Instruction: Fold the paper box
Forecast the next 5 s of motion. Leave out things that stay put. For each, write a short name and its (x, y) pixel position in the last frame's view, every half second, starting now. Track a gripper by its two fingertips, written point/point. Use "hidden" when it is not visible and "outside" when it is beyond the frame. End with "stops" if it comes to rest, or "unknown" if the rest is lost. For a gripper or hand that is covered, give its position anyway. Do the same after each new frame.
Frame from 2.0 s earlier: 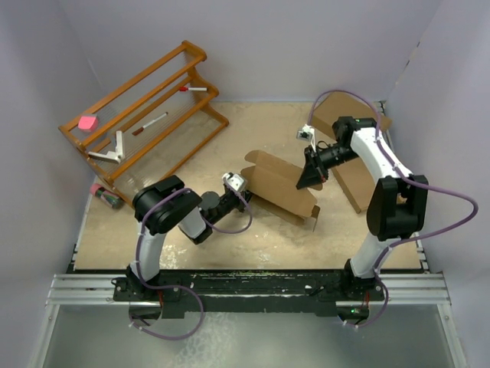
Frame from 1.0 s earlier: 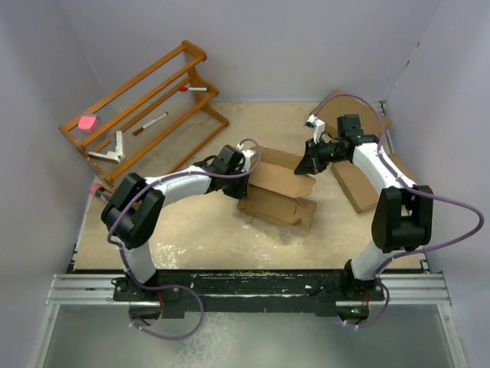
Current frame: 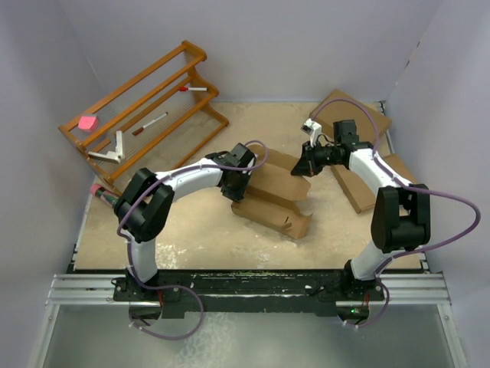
brown cardboard box: (273, 192) (272, 193) (271, 193) (272, 192) (273, 183) (270, 181) (268, 179) (266, 180) (265, 181) (262, 181) (260, 181)
robot's left gripper: (237, 200)/(240, 202) (237, 201)/(240, 201) (235, 200)/(237, 201) (240, 185)/(248, 188) (214, 172)/(227, 174) (213, 171)/(230, 175) (219, 151)/(233, 161) (238, 162)/(242, 167) (241, 170)/(241, 170) (238, 175)/(238, 175) (235, 176)/(235, 176)
robot's right gripper: (292, 172)/(292, 172) (291, 173)/(291, 173) (290, 174)/(290, 174) (290, 174)/(290, 174) (291, 166)/(291, 166) (283, 158)/(283, 158) (279, 159)/(279, 159) (276, 160)/(276, 160) (276, 165)/(276, 155) (299, 168)/(309, 152) (295, 175)/(308, 166)

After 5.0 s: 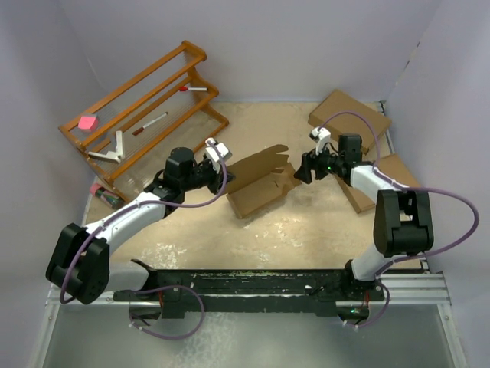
robot's right gripper: (294, 175)/(306, 167) (292, 169)/(298, 165) (292, 171)/(298, 168) (293, 170)/(293, 170) (290, 167)/(290, 167) (283, 170)/(283, 170) (280, 180)/(283, 177) (276, 183)/(281, 177) (284, 175)/(284, 175) (282, 176)/(289, 175) (279, 180)/(283, 179)

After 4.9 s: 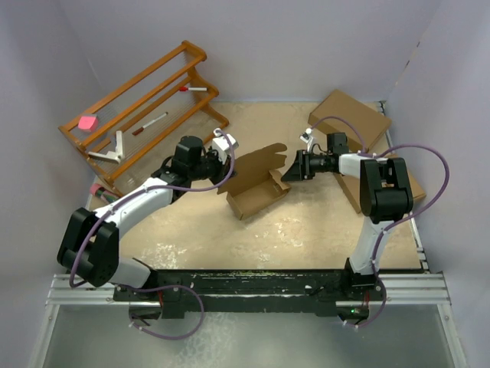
robot's left gripper: (237, 173)/(237, 173) (237, 173)/(237, 173) (237, 170)/(237, 170) (237, 170)/(237, 170) (239, 170)/(239, 170) (240, 170)/(240, 170) (241, 170)/(241, 170) (241, 170)/(241, 170) (241, 170)/(241, 170) (242, 168)/(248, 175) (207, 150)/(224, 157)
robot's right gripper: (281, 179)/(286, 178) (273, 181)/(278, 178) (271, 183)/(276, 180) (274, 183)/(277, 182) (276, 180)/(279, 178) (276, 176)/(281, 172) (277, 176)/(282, 172) (278, 180)/(278, 180) (274, 182)/(284, 172) (295, 166)/(305, 153) (294, 169)/(303, 156)

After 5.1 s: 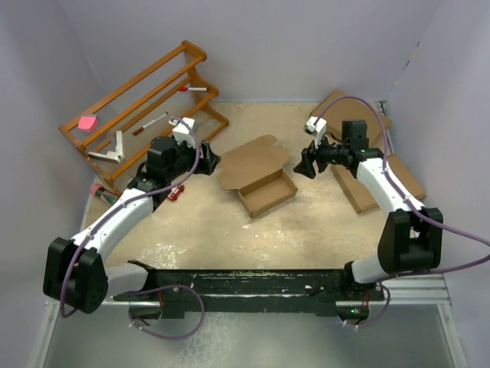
brown cardboard box: (258, 174) (253, 171) (248, 166) (248, 166) (248, 166) (248, 166) (248, 166) (249, 166) (253, 173) (259, 183) (260, 186)
red and white toy car: (175, 192) (175, 192) (175, 192) (175, 192) (179, 188) (189, 175) (220, 160) (245, 162) (261, 177) (271, 192) (273, 198)
robot's left gripper: (202, 153)/(220, 158) (173, 185)/(194, 185) (168, 188)/(187, 189) (168, 192)/(186, 192) (172, 194)/(182, 194) (182, 187)/(189, 187) (224, 163)/(230, 163) (243, 162)/(248, 163) (258, 177)/(264, 179) (269, 195)/(274, 198) (269, 198)/(277, 203)

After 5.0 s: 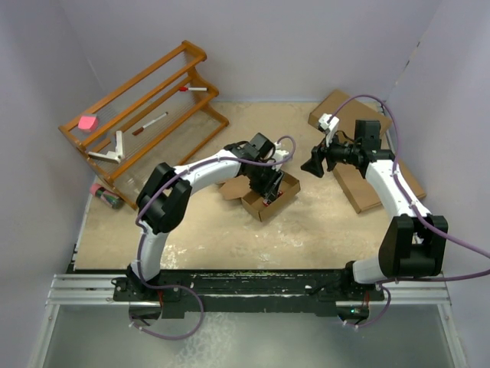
brown cardboard box: (260, 186) (261, 186) (262, 185) (261, 185) (264, 185) (265, 183) (267, 181) (269, 179) (270, 177) (270, 167) (270, 158)
red and white toy car: (273, 198) (272, 203) (272, 203) (272, 203) (274, 203) (273, 203) (270, 202) (268, 202) (267, 200) (269, 189) (269, 182)
robot's left gripper: (269, 199)/(276, 203) (268, 195)/(279, 201) (246, 177)/(260, 183) (214, 202)/(226, 197) (228, 191)/(232, 188) (235, 186)/(236, 186) (235, 170)/(235, 170) (238, 169)/(238, 169) (237, 170)/(237, 170) (241, 162)/(241, 162) (242, 154)/(242, 154)
robot's right gripper: (301, 167)/(311, 153) (299, 169)/(308, 155) (297, 173)/(306, 163) (297, 179)/(305, 172) (297, 179)/(305, 171) (297, 180)/(305, 172) (306, 162)/(316, 149) (301, 165)/(308, 156) (301, 164)/(301, 164) (299, 154)/(299, 154) (295, 145)/(295, 145)

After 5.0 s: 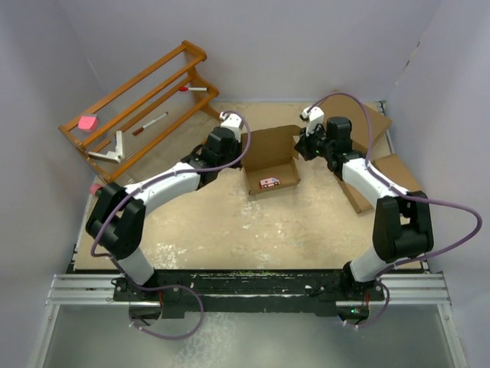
brown cardboard box: (270, 158) (271, 157) (272, 157) (273, 161) (273, 166) (273, 170) stops
red and white toy car: (269, 182) (268, 179) (267, 174) (267, 168) (267, 169) stops
robot's left gripper: (242, 155)/(242, 155) (245, 147)/(245, 147) (248, 153)/(248, 153) (248, 160)/(248, 160) (248, 167)/(248, 167) (247, 171)/(247, 171) (247, 172)/(247, 172) (247, 172)/(248, 172) (248, 173)/(249, 173) (245, 173)/(250, 173) (234, 180)/(249, 183)
robot's right gripper: (295, 146)/(295, 146) (296, 144)/(296, 144) (297, 149)/(297, 149) (296, 155)/(296, 155) (297, 162)/(297, 162) (294, 169)/(307, 164) (294, 182)/(305, 165) (288, 170)/(293, 143) (286, 161)/(287, 153) (289, 160)/(289, 160) (289, 169)/(289, 169)

